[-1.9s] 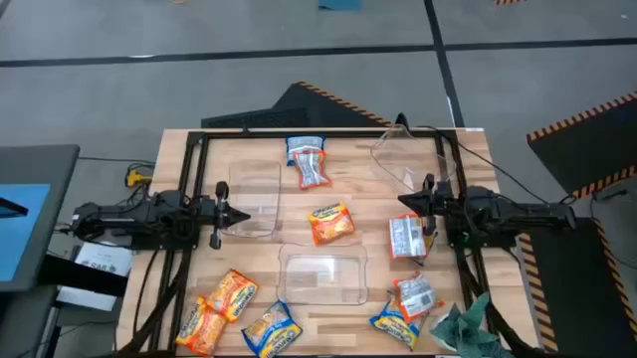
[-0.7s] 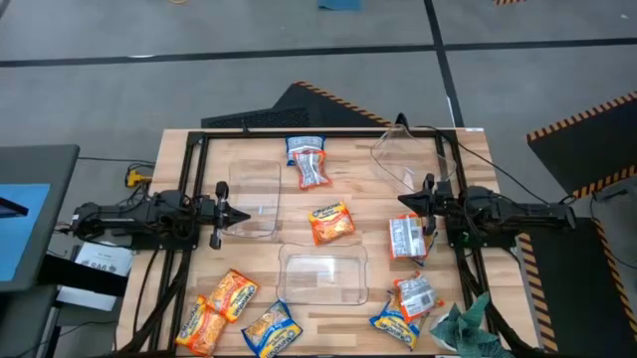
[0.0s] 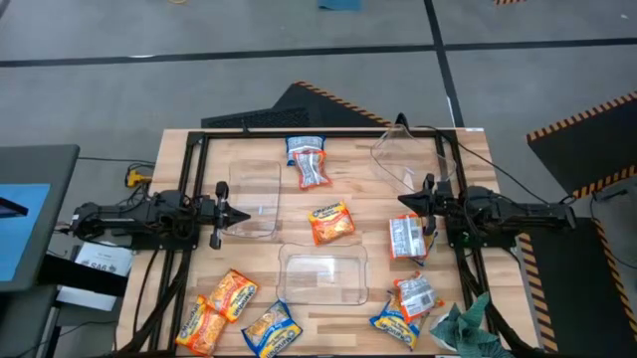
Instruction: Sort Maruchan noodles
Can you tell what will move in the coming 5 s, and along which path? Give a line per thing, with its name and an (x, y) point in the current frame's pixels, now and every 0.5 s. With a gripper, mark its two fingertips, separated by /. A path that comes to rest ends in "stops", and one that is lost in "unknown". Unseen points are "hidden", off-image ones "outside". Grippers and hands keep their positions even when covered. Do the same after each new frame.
orange noodle packet: (312, 169) (312, 169) (312, 169) (312, 169) (312, 169) (312, 169) (312, 169) (314, 168) (292, 178) (271, 189) (254, 200)
robot's left gripper: (251, 218)/(251, 218) (251, 218)/(251, 218) (251, 217)/(251, 217) (248, 192)/(248, 193) (286, 162)/(289, 172) (319, 161)/(316, 172) (314, 166)/(309, 175) (317, 163)/(311, 170) (322, 152)/(322, 152) (269, 165)/(269, 165) (252, 204)/(252, 204)

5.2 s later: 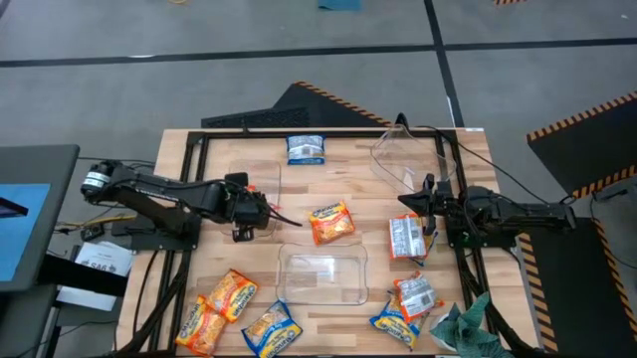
orange noodle packet: (232, 294) (232, 294) (232, 294) (232, 294) (233, 292) (233, 289) (232, 285) (237, 279) (246, 253) (253, 199) (253, 204)
robot's left gripper: (252, 204)/(253, 206) (260, 241)/(260, 253) (237, 312)/(236, 326) (238, 312)/(234, 325) (234, 305)/(229, 317) (235, 305)/(231, 317) (235, 304)/(235, 305) (236, 292)/(236, 292) (242, 257)/(242, 257) (248, 207)/(248, 207) (250, 211)/(251, 222)

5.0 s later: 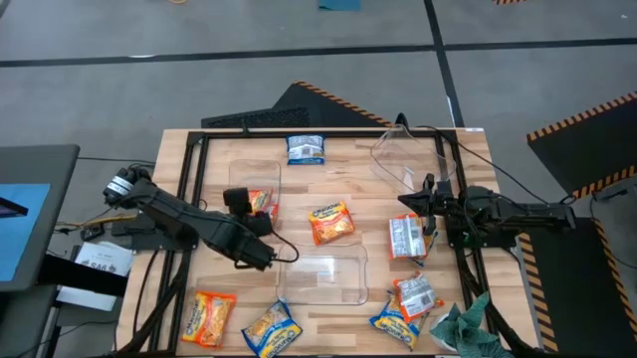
orange noodle packet: (208, 319) (208, 319) (208, 319) (206, 320) (209, 310) (222, 282) (240, 223) (247, 183) (251, 175) (263, 175) (295, 177)
robot's left gripper: (250, 211)/(251, 222) (234, 297)/(239, 311) (221, 302)/(230, 311) (219, 305)/(228, 315) (226, 303)/(229, 307) (239, 274)/(239, 274) (255, 219)/(255, 219) (252, 169)/(252, 169) (259, 167)/(259, 167) (267, 166)/(267, 166) (300, 169)/(300, 169)

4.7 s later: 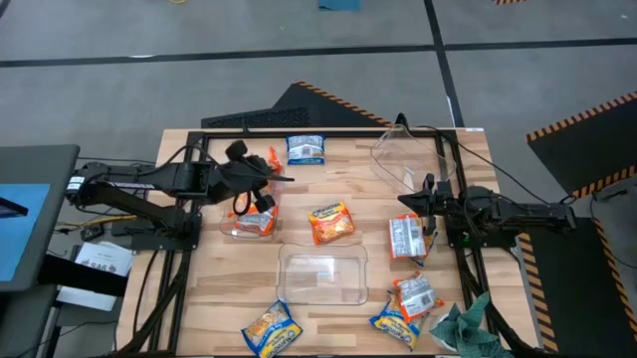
orange noodle packet: (269, 175) (313, 179) (346, 164) (380, 148) (394, 144) (400, 157) (403, 164) stops
robot's left gripper: (276, 167)/(276, 167) (307, 170)/(307, 170) (328, 162)/(328, 162) (382, 147)/(382, 147) (400, 135)/(400, 135) (397, 129)/(400, 138) (381, 126)/(383, 141) (370, 187)/(368, 199) (315, 190)/(314, 199) (264, 184)/(265, 194) (265, 189)/(265, 198)
robot's right gripper: (398, 199)/(398, 197) (398, 199)/(398, 197) (398, 199)/(398, 197) (398, 198)/(398, 197) (398, 198)/(398, 197) (398, 198)/(398, 197) (398, 198)/(399, 196) (399, 197)/(399, 196) (400, 196)/(399, 193) (394, 202)/(396, 192) (417, 228)/(429, 222)

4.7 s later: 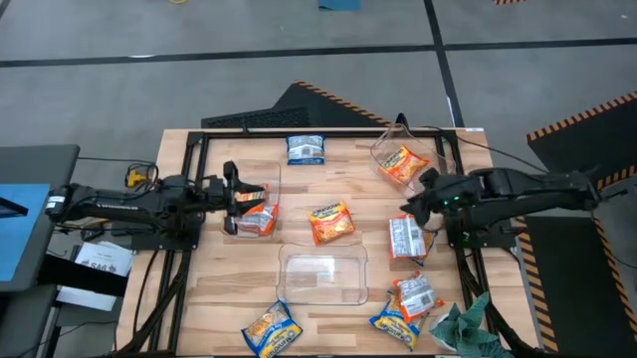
orange noodle packet: (407, 237) (409, 236) (410, 235) (412, 235) (415, 234) (417, 233) (416, 233) (413, 232) (413, 232) (414, 230) (408, 223)
robot's right gripper: (401, 210)/(409, 202) (416, 233)/(428, 226) (412, 234)/(425, 226) (419, 229)/(419, 228) (410, 225)/(412, 224) (401, 239)/(407, 227) (425, 231)/(430, 216) (424, 225)/(435, 216) (418, 215)/(431, 209) (412, 220)/(425, 212) (416, 217)/(416, 217)

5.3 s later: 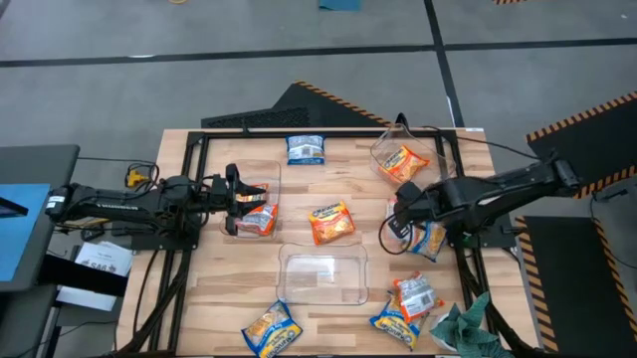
orange noodle packet: (404, 219) (390, 213) (382, 209) (383, 208) (384, 201) (394, 175) (414, 170) stops
robot's right gripper: (402, 212)/(402, 212) (399, 176)/(399, 176) (380, 215)/(389, 205) (379, 218)/(389, 206) (384, 214)/(385, 213) (394, 177)/(394, 177) (411, 161)/(420, 157) (373, 178)/(385, 166) (331, 228)/(336, 214) (331, 229)/(336, 215) (338, 221)/(339, 220)

